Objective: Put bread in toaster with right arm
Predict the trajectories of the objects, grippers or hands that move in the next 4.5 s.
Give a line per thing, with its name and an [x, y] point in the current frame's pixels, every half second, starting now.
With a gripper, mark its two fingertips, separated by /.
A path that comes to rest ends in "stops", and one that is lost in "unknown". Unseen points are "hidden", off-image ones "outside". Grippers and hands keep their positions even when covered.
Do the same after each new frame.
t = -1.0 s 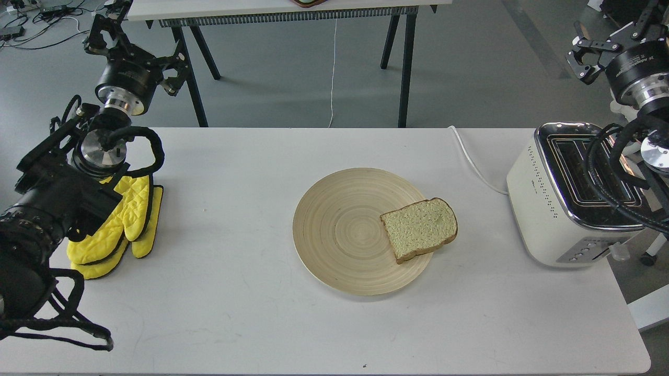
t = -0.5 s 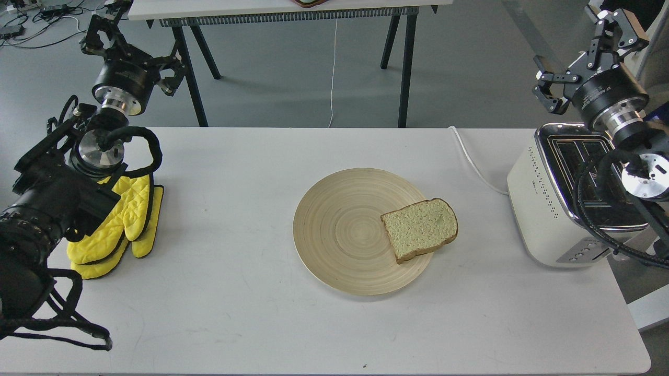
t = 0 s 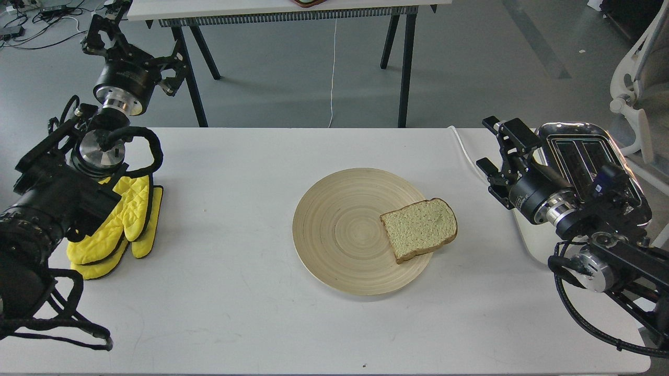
slice of bread: [419, 229] [419, 229] [415, 228] [439, 210] [571, 128] [604, 138] [600, 154] [575, 173] stops
robot's right gripper: [484, 132]/[480, 167] [458, 205]/[467, 228] [444, 213]/[445, 215] [465, 191]/[465, 192] [621, 93]/[622, 95] [667, 112]/[668, 113] [632, 123]/[634, 123] [585, 125]/[621, 137] outside/[585, 42] outside/[540, 34]

